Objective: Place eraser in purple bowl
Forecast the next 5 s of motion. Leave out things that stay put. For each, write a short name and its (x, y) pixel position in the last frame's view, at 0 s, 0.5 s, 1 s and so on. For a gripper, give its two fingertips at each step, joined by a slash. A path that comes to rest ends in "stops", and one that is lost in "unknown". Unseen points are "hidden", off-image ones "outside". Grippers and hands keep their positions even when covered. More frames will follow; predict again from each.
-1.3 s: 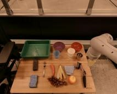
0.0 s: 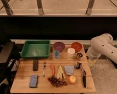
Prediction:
robot's right gripper: (90, 66)/(87, 55) (90, 66)/(87, 55) (90, 66)/(87, 55) (84, 68)/(79, 57) (76, 72)/(69, 62) (74, 72)/(67, 63) (69, 72)/(62, 63) (60, 70)/(53, 62) (60, 70)/(53, 62) (57, 67)/(50, 60) (53, 64)/(45, 58)

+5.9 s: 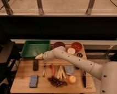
black rectangular eraser: (35, 65) (35, 65) (35, 65) (35, 65) (35, 65) (35, 65) (34, 65) (33, 65) stops
robot's right gripper: (44, 62)/(36, 57) (44, 62)/(36, 57) (41, 65)/(33, 60) (40, 64)/(32, 60) (41, 65)/(33, 61) (40, 66)/(32, 63) (38, 68)/(30, 64) (35, 68)/(33, 67) (35, 69)/(34, 68) stops

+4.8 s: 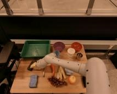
black rectangular eraser: (32, 65) (32, 65) (32, 66) (32, 66) (32, 66) (33, 64) (33, 60) (35, 61) (36, 61) (40, 60) (45, 58)
robot's right gripper: (35, 69)/(34, 68) (36, 69)/(33, 68) (39, 70)/(30, 66) (37, 70)/(31, 67) (35, 69)/(34, 69) (33, 66)/(33, 65) (34, 63)/(34, 62) (37, 64)/(36, 64) (38, 64)/(37, 64) (40, 63)/(40, 63) (46, 61)/(46, 60)

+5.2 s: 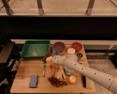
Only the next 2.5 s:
black rectangular eraser: (47, 57) (50, 56) (53, 56) (59, 54) (63, 52) (65, 50)
robot's right gripper: (48, 60)/(48, 60) (50, 60)/(49, 59) (52, 59)/(51, 59) (60, 57)/(60, 57) (63, 55)/(63, 55) (65, 52)/(65, 52)

